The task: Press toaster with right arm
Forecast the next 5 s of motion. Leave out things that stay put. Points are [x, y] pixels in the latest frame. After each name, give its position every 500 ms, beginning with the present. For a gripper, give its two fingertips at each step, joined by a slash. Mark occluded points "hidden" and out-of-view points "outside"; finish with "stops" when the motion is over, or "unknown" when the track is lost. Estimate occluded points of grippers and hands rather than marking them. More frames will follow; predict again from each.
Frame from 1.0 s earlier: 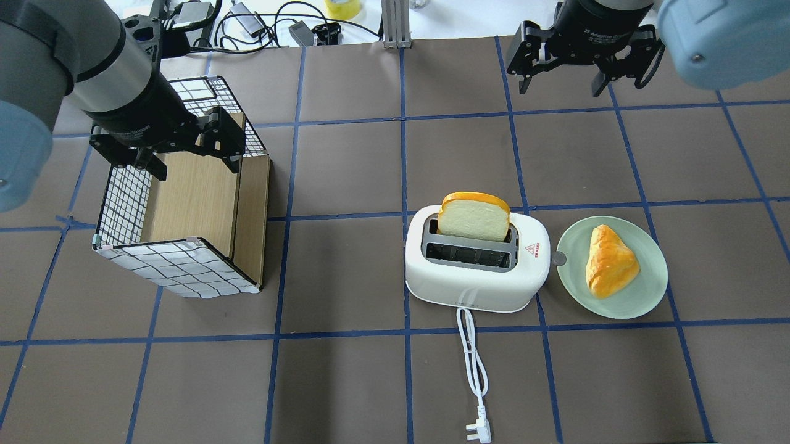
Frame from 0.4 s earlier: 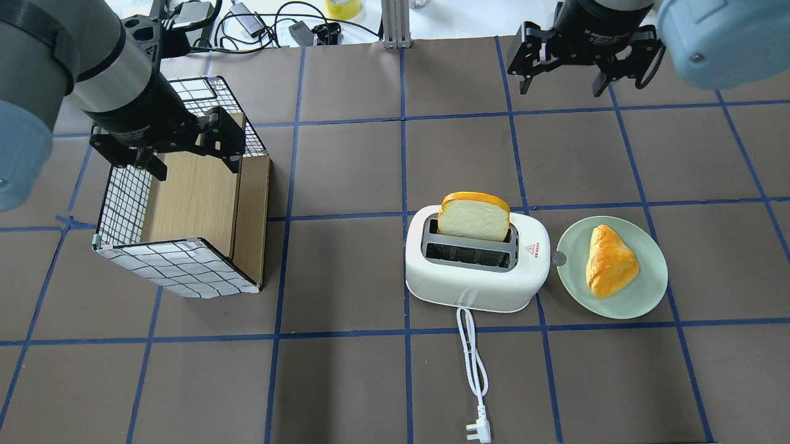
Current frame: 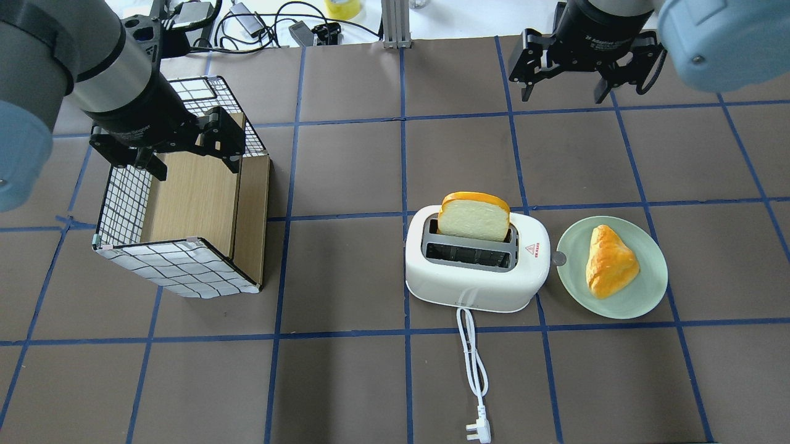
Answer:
robot's right gripper: [531, 110]/[599, 110] [574, 146]/[627, 147] [591, 195]/[594, 195] [570, 229]/[570, 229] [558, 255]/[558, 255] stops

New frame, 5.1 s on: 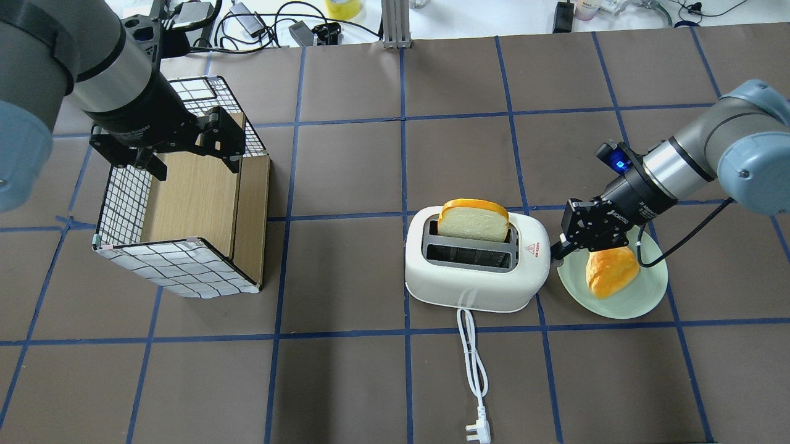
robot's right gripper: [555, 259]/[556, 260] [554, 261]/[554, 261] [552, 263]/[552, 263] [550, 264]/[550, 264] [547, 270]/[547, 270] [548, 269]/[549, 270] [570, 244]/[570, 244] [621, 185]/[621, 186] [645, 134]/[653, 136] [568, 102]/[635, 107] [558, 93]/[629, 98]

